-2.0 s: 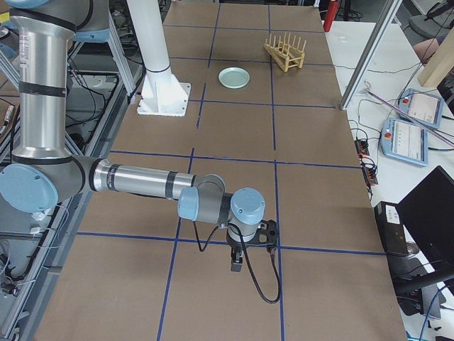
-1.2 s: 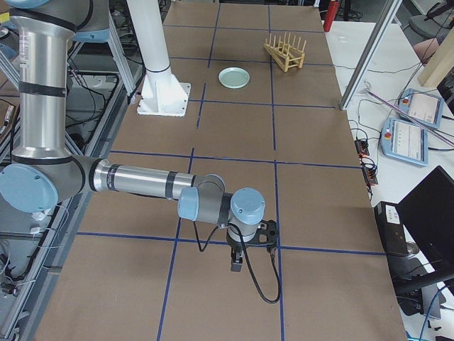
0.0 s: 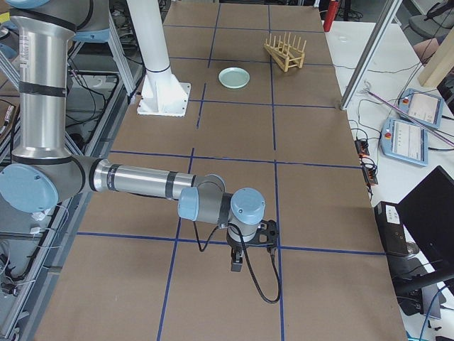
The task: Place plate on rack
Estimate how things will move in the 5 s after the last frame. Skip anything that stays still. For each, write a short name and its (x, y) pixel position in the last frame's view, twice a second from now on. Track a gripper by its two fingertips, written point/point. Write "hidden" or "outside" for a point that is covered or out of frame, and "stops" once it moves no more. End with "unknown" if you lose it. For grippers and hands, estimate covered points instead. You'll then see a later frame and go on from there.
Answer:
pale green plate: (234, 77) (234, 77) (234, 77) (234, 77) (234, 77) (234, 77) (234, 76) (259, 53) (282, 32) (291, 25) (299, 18)
robot's left gripper: (257, 1)/(258, 4) (256, 30)/(260, 35) (249, 59)/(255, 67) (246, 74)/(251, 84) (239, 80)/(244, 91) (237, 85)/(239, 91) (239, 87)/(239, 87) (262, 63)/(262, 63) (287, 28)/(287, 29) (297, 14)/(297, 14) (299, 14)/(299, 13)

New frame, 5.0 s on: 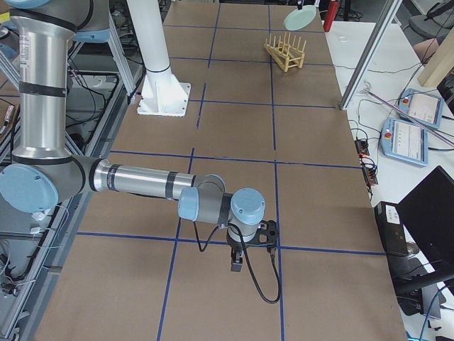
pale green plate: (300, 18) (304, 17) (304, 19) (300, 27) (298, 31) (297, 34) (296, 37) (296, 38) (296, 39) stops
robot's left gripper: (299, 13)/(299, 13) (304, 11)/(304, 11) (300, 16)/(300, 16) (297, 22)/(297, 22) (295, 27)/(295, 27) (293, 32)/(293, 32) (293, 33)/(293, 33) (293, 34)/(293, 34) (293, 35)/(293, 35) (293, 36)/(293, 35) (294, 34)/(294, 31)

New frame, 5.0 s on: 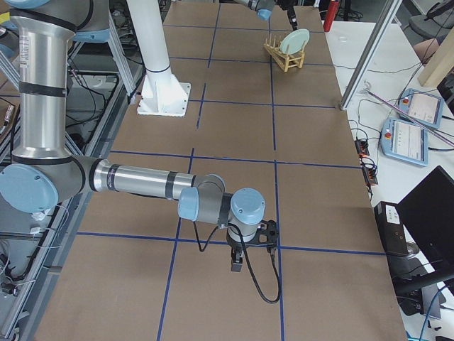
robot's left gripper: (294, 34)/(294, 31) (293, 20)/(293, 18) (288, 2)/(286, 3) outside outside outside outside outside outside stops

